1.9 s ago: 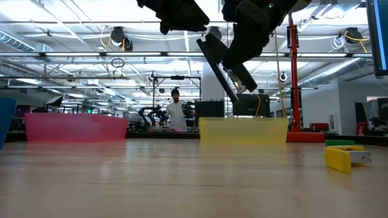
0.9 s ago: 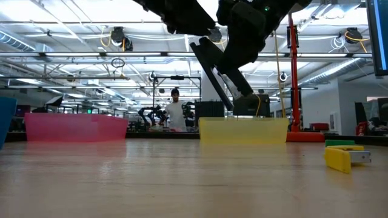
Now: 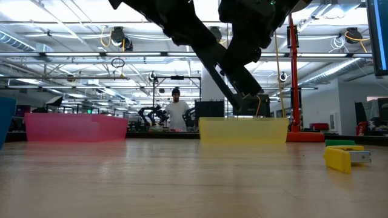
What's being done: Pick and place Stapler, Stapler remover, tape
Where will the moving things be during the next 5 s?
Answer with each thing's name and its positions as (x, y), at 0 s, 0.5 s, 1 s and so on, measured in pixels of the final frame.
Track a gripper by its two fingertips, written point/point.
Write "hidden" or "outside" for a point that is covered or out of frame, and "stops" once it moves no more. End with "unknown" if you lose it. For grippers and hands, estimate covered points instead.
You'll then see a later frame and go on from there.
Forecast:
black stapler: (226, 73) (226, 73) (224, 73) (220, 72) (217, 73) (213, 75) (199, 80) (148, 70) (110, 71) (99, 87) (99, 104)
robot's left gripper: (214, 47)/(215, 43) (213, 48)/(215, 44) (212, 50)/(214, 47) (201, 54)/(202, 52) (201, 55)/(202, 52) (199, 56)/(200, 54) (191, 59)/(192, 59) (143, 57)/(148, 59) (103, 58)/(111, 61) (92, 77)/(101, 80) (94, 92)/(104, 94)
robot's right gripper: (218, 70)/(220, 74) (218, 68)/(220, 73) (217, 66)/(220, 73) (214, 58)/(219, 69) (218, 61)/(222, 73) (219, 67)/(224, 76) (241, 85)/(247, 91) (250, 89)/(255, 94) (247, 88)/(252, 93) stops

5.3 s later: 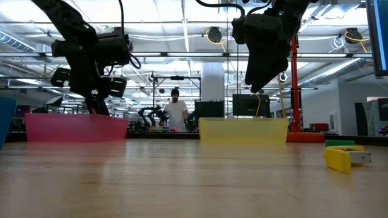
black stapler: (98, 113) (96, 122) (94, 130) stops
green tape roll: (340, 145) (340, 145) (340, 145) (340, 145) (340, 145) (340, 145) (340, 145) (340, 145) (340, 145) (340, 143) (297, 98)
robot's left gripper: (95, 98)/(104, 100) (93, 106)/(103, 108) (93, 107)/(106, 109) (114, 67)/(123, 65) (116, 62)/(123, 57) (117, 60)/(123, 55) (117, 60)/(123, 55) (117, 60)/(124, 55) (118, 59)/(124, 54) (119, 58)/(126, 52) (137, 40)/(142, 29)
robot's right gripper: (246, 87)/(253, 93) (241, 85)/(249, 92) (239, 83)/(247, 91) (293, 86)/(294, 95) (345, 65)/(351, 75) (331, 93)/(336, 101) (337, 121)/(342, 126) (346, 143)/(353, 146) (346, 148)/(352, 151) (350, 152)/(352, 152) (294, 110)/(296, 114)

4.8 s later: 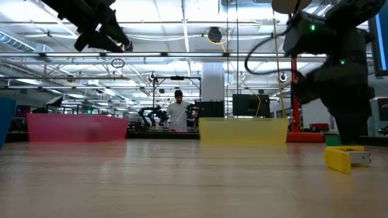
green tape roll: (340, 140) (232, 35) (222, 24) (215, 24) (211, 13) (210, 13) (201, 13) (194, 15) (194, 17) (191, 19) (179, 33)
robot's left gripper: (125, 51)/(131, 44) (159, 32)/(161, 18) (194, 25)/(195, 7) (201, 24)/(201, 5) (204, 19)/(205, 0) (206, 17)/outside (205, 22)/(208, 4) (205, 25)/(208, 7) (206, 25)/(207, 8) (206, 17)/(206, 11) (194, 29)/(195, 23)
robot's right gripper: (344, 145)/(345, 146) (229, 35)/(229, 40) (217, 23)/(218, 28) (212, 25)/(212, 29) (207, 11)/(207, 16) (207, 14)/(207, 18) (206, 14)/(207, 18) (190, 18)/(190, 23) (191, 19)/(191, 24) (191, 18)/(191, 25) (192, 23)/(194, 38)

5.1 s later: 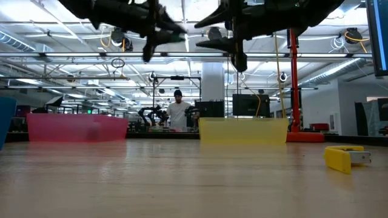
green tape roll: (176, 36) (92, 91) (71, 122) (64, 135) hidden hidden hidden hidden hidden hidden hidden
robot's left gripper: (186, 40)/(187, 36) (95, 96)/(99, 97) (68, 123)/(72, 124) (62, 126)/(71, 129) (77, 110)/(90, 112) (134, 65)/(141, 55) (142, 60)/(149, 48) stops
robot's right gripper: (193, 30)/(196, 45) (193, 31)/(197, 47) (193, 32)/(197, 48) (193, 32)/(197, 48) (201, 16)/(201, 34) (319, 39)/(327, 55) outside outside outside outside outside

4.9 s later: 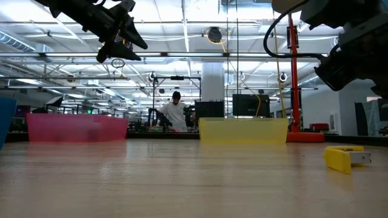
yellow tape roll: hidden hidden hidden hidden hidden hidden hidden (281, 63) (257, 49) (217, 25) (201, 15)
robot's left gripper: (142, 59)/(149, 49) (142, 59)/(149, 48) (142, 59)/(149, 48) (142, 59)/(149, 48) (142, 59)/(149, 48) (142, 59)/(149, 48) (142, 59)/(149, 48) (147, 51)/(152, 38) (167, 17)/outside (191, 22)/outside (196, 21)/outside
robot's right gripper: outside outside outside outside outside outside outside (369, 132)/(372, 135) (228, 17)/(228, 21) (202, 8)/(202, 13) (199, 16)/(199, 20)

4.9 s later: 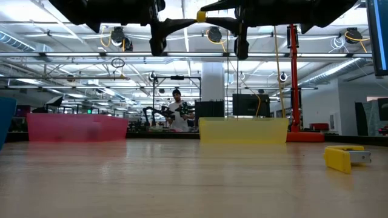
yellow tape roll: (201, 16) (199, 12) (193, 21) (187, 20) (184, 19) (181, 24) (132, 66) hidden hidden hidden hidden
robot's left gripper: (196, 20)/outside (196, 24)/(196, 1) (196, 25)/(196, 2) (195, 28)/(195, 5) (194, 20)/(194, 15) (190, 31)/(190, 25) (150, 73)/(151, 69) (80, 104)/(83, 104) (74, 123)/(77, 123) (68, 133)/(71, 134) (68, 131)/(79, 135)
robot's right gripper: (199, 15)/(199, 20) (197, 11)/(197, 16) (191, 19)/(192, 24) (182, 19)/(183, 24) (182, 20)/(183, 26) (182, 23)/(184, 33) (182, 22)/(186, 41) (182, 20)/(185, 38) stops

